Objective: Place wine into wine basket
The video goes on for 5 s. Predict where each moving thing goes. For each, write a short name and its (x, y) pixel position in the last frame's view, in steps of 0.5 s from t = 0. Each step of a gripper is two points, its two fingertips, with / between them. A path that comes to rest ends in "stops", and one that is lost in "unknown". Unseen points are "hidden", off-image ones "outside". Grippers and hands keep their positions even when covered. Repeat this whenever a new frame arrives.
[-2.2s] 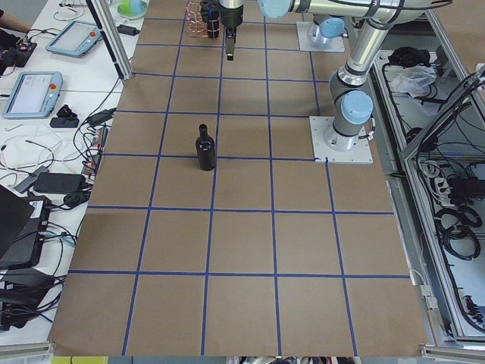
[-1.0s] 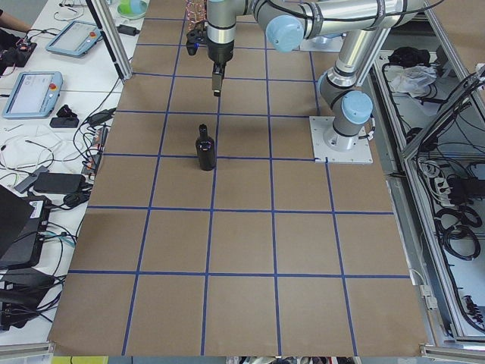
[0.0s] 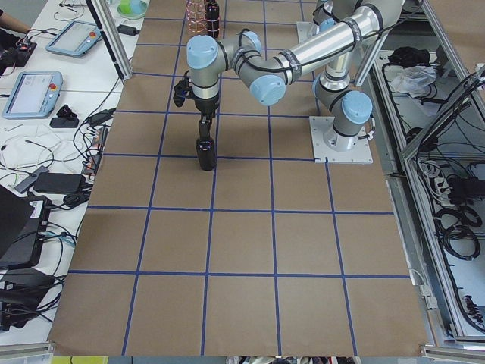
dark wine bottle: (205, 149) (205, 149) (205, 149) (205, 149) (205, 149) (205, 149) (212, 134) (225, 103) (239, 80) (253, 64) (255, 63)
robot's left gripper: (207, 137)/(212, 118) (205, 141)/(209, 122) (204, 143)/(207, 123) (203, 140)/(205, 122) (203, 142)/(205, 127) (204, 139)/(205, 132) (205, 133)/(206, 126) (220, 94)/(220, 88) (244, 58)/(244, 53) (256, 48)/(256, 43) (257, 49)/(257, 44)

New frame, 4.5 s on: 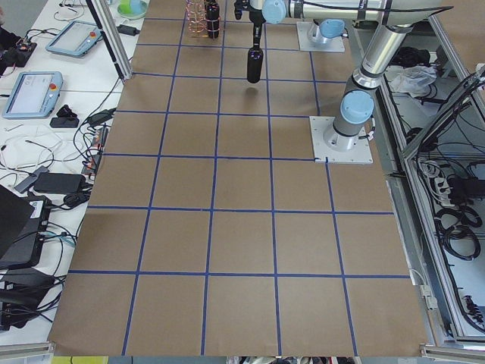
robot's left gripper: (256, 48)/(257, 43) (257, 49)/(257, 44) (257, 51)/(257, 47) (257, 52)/(258, 47) (258, 53)/(259, 48) (258, 53)/(259, 49) (258, 54)/(259, 49) (251, 50)/(252, 41) (235, 53)/(238, 38) (230, 53)/(232, 37) (229, 62)/(231, 45)
robot's right gripper: outside outside outside outside outside outside outside outside outside outside (248, 11)/outside

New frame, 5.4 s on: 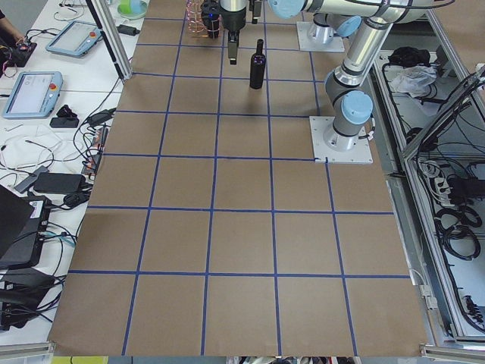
robot's right gripper: (255, 25)/(252, 13) (258, 41)/(255, 28) (259, 45)/(256, 33) (258, 49)/(255, 37) (258, 52)/(255, 40) (258, 52)/(256, 42) (258, 54)/(256, 46) (257, 52)/(256, 50) (256, 51)/(256, 51) (257, 54)/(255, 46) (261, 55)/(259, 46)

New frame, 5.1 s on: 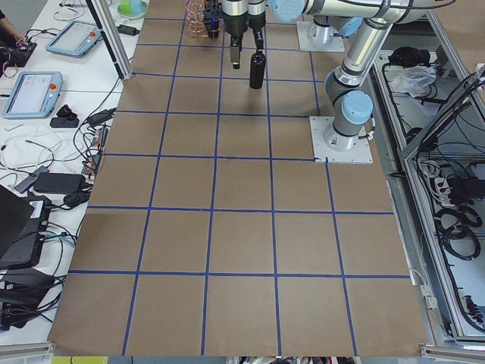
dark wine bottle: (258, 67) (257, 68) (253, 54) hidden hidden hidden hidden hidden hidden hidden hidden
robot's left gripper: (237, 68)/(239, 52) (237, 68)/(239, 52) (237, 68)/(239, 51) (237, 68)/(239, 52) (237, 68)/(239, 52) (237, 68)/(239, 52) (237, 69)/(239, 52) (237, 68)/(239, 52) (238, 61)/(237, 46) (238, 55)/(237, 40) (238, 55)/(238, 40)
robot's right gripper: (261, 55)/(259, 46) (260, 54)/(259, 50) (255, 39)/(254, 35) (249, 6)/(248, 2) outside outside outside outside outside outside outside

